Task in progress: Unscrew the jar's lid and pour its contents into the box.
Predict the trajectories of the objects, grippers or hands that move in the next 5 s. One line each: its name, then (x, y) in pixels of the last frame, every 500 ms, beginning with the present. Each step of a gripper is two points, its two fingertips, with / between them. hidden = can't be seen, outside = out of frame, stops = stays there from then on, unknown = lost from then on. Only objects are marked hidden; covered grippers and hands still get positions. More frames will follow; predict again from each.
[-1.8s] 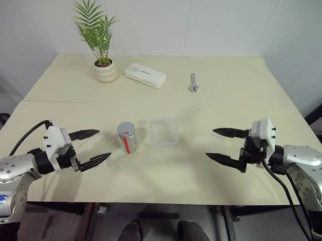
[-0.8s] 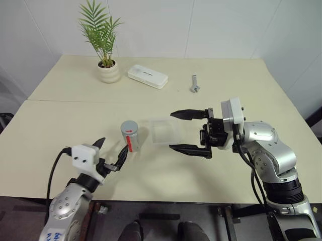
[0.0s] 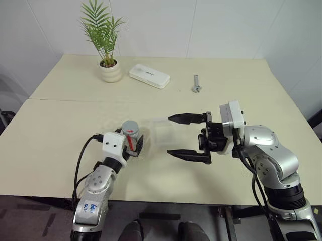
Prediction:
silver jar with red stripe: (131, 138) (131, 138) (125, 138) (120, 138) (117, 138) (117, 138) (118, 133) (124, 125) (138, 126) (143, 127) (142, 131)
gray lid with red arrow: (129, 128) (129, 128) (123, 128) (117, 128) (114, 129) (114, 129) (115, 123) (121, 115) (135, 114) (139, 114) (140, 118)
left gripper: (122, 128)/(143, 134) (122, 128)/(141, 130) (116, 129)/(136, 132) (110, 129)/(132, 135) (108, 131)/(131, 137) (108, 131)/(129, 134) (110, 124)/(128, 128) (119, 116)/(134, 124) (132, 117)/(146, 127) (136, 117)/(150, 128) (139, 119)/(150, 133)
right gripper: (167, 118)/(166, 151) (167, 117)/(166, 150) (167, 117)/(164, 148) (166, 116)/(163, 146) (165, 116)/(162, 145) (164, 116)/(161, 146) (160, 109)/(156, 137) (146, 99)/(139, 126) (138, 99)/(125, 122) (135, 102)/(123, 120) (134, 108)/(129, 126)

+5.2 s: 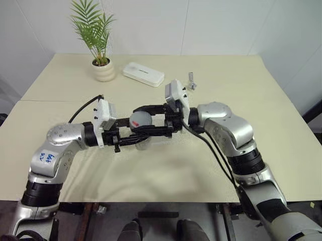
silver jar with red stripe: (142, 133) (141, 136) (138, 135) (138, 134) (138, 134) (136, 134) stops
gray lid with red arrow: (140, 120) (138, 123) (136, 123) (136, 122) (135, 121) (133, 122) (133, 122) (135, 122) (134, 120) (132, 123) (133, 123)
left gripper: (142, 121)/(150, 136) (141, 125)/(150, 140) (138, 124)/(147, 138) (138, 123)/(147, 137) (138, 122)/(147, 136) (136, 123)/(146, 137) (136, 123)/(145, 136) (137, 124)/(146, 138) (136, 122)/(145, 136) (135, 125)/(145, 138) (136, 125)/(145, 138)
right gripper: (133, 111)/(131, 130) (131, 108)/(134, 132) (129, 100)/(131, 129) (123, 102)/(121, 129) (125, 103)/(122, 129) (164, 93)/(158, 112) (139, 97)/(137, 122) (123, 105)/(119, 130) (129, 103)/(126, 127) (164, 89)/(159, 109) (134, 100)/(132, 125)

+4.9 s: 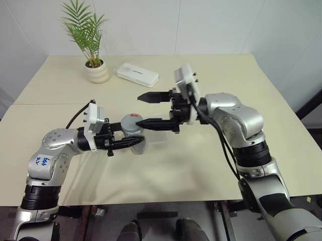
gray lid with red arrow: (132, 123) (134, 124) (134, 124) (133, 124) (132, 123) (132, 124) (132, 127) (132, 127) (132, 127) (140, 98) (174, 98)
right gripper: (137, 98)/(135, 123) (122, 107)/(119, 132) (126, 107)/(123, 132) (130, 108)/(128, 132) (137, 108)/(135, 131) (144, 107)/(142, 129) (143, 113)/(143, 135) (129, 111)/(128, 134) (125, 114)/(125, 138) (135, 87)/(133, 102) (172, 88)/(164, 97)

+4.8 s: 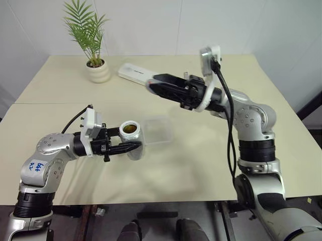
silver jar with red stripe: (132, 141) (130, 130) (130, 118) (133, 106) (138, 88) (145, 91) (131, 94) (91, 104) (56, 121) (53, 124) (52, 125)
gray lid with red arrow: (157, 86) (198, 115) (216, 127) (217, 128) (218, 129) (218, 129) (217, 128) (215, 127) (214, 127) hidden (214, 127)
small brown pellet: hidden hidden hidden hidden hidden (159, 121) (167, 139) stops
left gripper: (133, 130)/(142, 144) (129, 120)/(140, 132) (130, 109)/(139, 120) (134, 99)/(141, 109) (146, 82)/(144, 92) (156, 90)/(150, 94) (135, 90)/(137, 96) (87, 96)/(100, 102) (50, 116)/(64, 116) (45, 127)/(65, 127) (42, 143)/(67, 143)
right gripper: (153, 76)/(149, 86) (200, 105)/(188, 113) (212, 119)/(199, 130) (203, 123)/(192, 139) (198, 123)/(187, 141) (197, 123)/(186, 139) (196, 123)/(185, 138) (193, 120)/(184, 138) (190, 115)/(182, 134) (183, 111)/(178, 135) (184, 115)/(180, 140)

